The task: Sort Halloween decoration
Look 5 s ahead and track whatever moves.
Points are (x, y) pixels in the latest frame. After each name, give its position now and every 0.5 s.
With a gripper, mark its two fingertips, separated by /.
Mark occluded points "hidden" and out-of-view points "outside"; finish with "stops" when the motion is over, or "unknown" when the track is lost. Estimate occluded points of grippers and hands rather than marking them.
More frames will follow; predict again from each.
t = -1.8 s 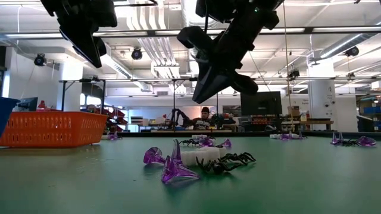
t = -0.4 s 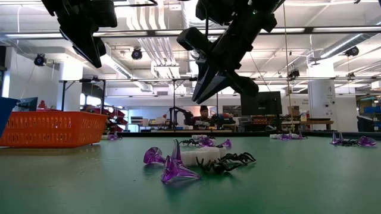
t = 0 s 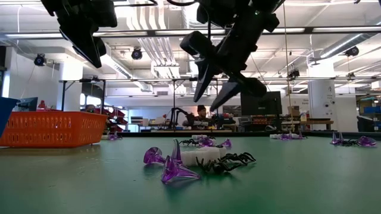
white plastic toy fangs: (213, 143) (213, 143) (213, 143) (213, 143) (213, 143) (213, 143) (213, 143) (213, 143) (215, 143) (218, 138) (239, 118)
robot's right gripper: (197, 103)/(211, 112) (192, 99)/(214, 114) (192, 100)/(214, 114) (192, 100)/(214, 114) (202, 117)/(219, 126) (202, 135)/(220, 142) (202, 141)/(221, 147) (207, 142)/(221, 148) (212, 145)/(215, 146) (213, 139)/(213, 139) (214, 128)/(214, 129)

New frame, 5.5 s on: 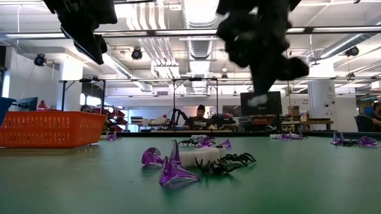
white plastic toy fangs: (258, 100) (332, 73) hidden hidden hidden hidden hidden hidden hidden hidden hidden
robot's left gripper: (101, 62)/(99, 58) (101, 60)/(98, 56) (100, 54)/(97, 51) (100, 54)/(97, 51) (103, 53)/(99, 49) (120, 46)/(115, 36) (125, 54)/(121, 44) (137, 71)/(135, 59) (163, 79)/(159, 70) (205, 68)/(204, 63) (194, 82)/(194, 80)
robot's right gripper: (262, 95)/(262, 95) (333, 65)/(333, 65) outside outside outside (367, 69)/(372, 70) (349, 75)/(351, 74) (328, 54)/(330, 55) (323, 51)/(325, 52) (325, 51)/(327, 52) (328, 51)/(330, 51)

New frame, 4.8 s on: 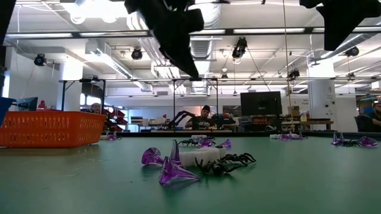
robot's left gripper: (197, 76)/(197, 74) (196, 83)/(199, 80) (194, 104)/(197, 102) (201, 114)/(204, 112) (205, 119)/(208, 117) (203, 129)/(207, 126) (201, 129)/(205, 126) (199, 129)/(204, 127) (194, 123)/(197, 122) (202, 124)/(205, 123) (209, 123)/(212, 121)
robot's right gripper: (329, 51)/(331, 51) (327, 51)/(329, 52) (318, 51)/(321, 52) (311, 52)/(314, 53) stops

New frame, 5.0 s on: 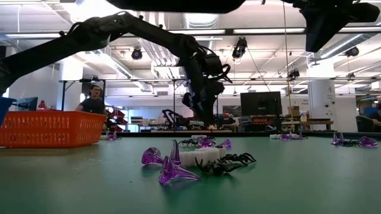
robot's left gripper: (209, 123)/(212, 121) (206, 127)/(210, 126) (204, 133)/(208, 132) (204, 133)/(207, 132) (205, 136)/(207, 135) (204, 136)/(205, 136) (208, 131)/(209, 130) (204, 120)/(205, 119) (190, 111)/(190, 110) (185, 112)/(184, 111) (186, 111)/(185, 109)
robot's right gripper: (309, 52)/(313, 53) (307, 52)/(311, 52) (306, 51)/(309, 52) (306, 51)/(309, 52) (305, 51)/(309, 52) (305, 51)/(309, 52) (305, 51)/(309, 52) (305, 51)/(309, 52) (306, 51)/(309, 52) (303, 53)/(305, 54) (302, 54)/(304, 54)

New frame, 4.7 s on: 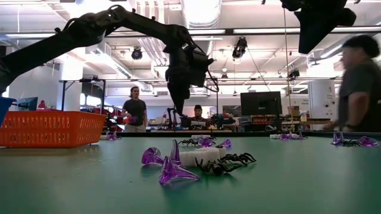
robot's left gripper: (179, 112)/(179, 110) (189, 110)/(189, 108) (190, 112)/(190, 108) (193, 111)/(192, 108) (188, 122)/(187, 119) (196, 123)/(193, 121) (198, 125)/(195, 123) (192, 129)/(189, 128) (185, 124)/(183, 122) (199, 117)/(199, 114) (212, 89)/(213, 87)

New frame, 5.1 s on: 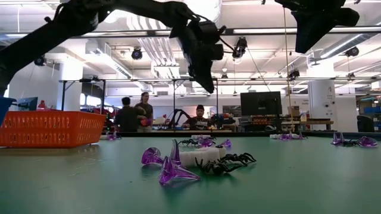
robot's left gripper: (212, 90)/(213, 88) (199, 93)/(200, 91) (185, 62)/(186, 60) (171, 51)/(171, 48) (156, 46)/(157, 44) (151, 39)/(151, 36) (148, 35)/(149, 32) stops
robot's right gripper: (298, 53)/(301, 54) (290, 52)/(293, 53) (243, 57)/(245, 58) (219, 94)/(220, 95) (200, 111)/(202, 111) (204, 128)/(206, 129) (205, 137)/(206, 137) (205, 143)/(207, 143) (208, 145)/(208, 145) (208, 137)/(208, 137) (208, 130)/(208, 130)

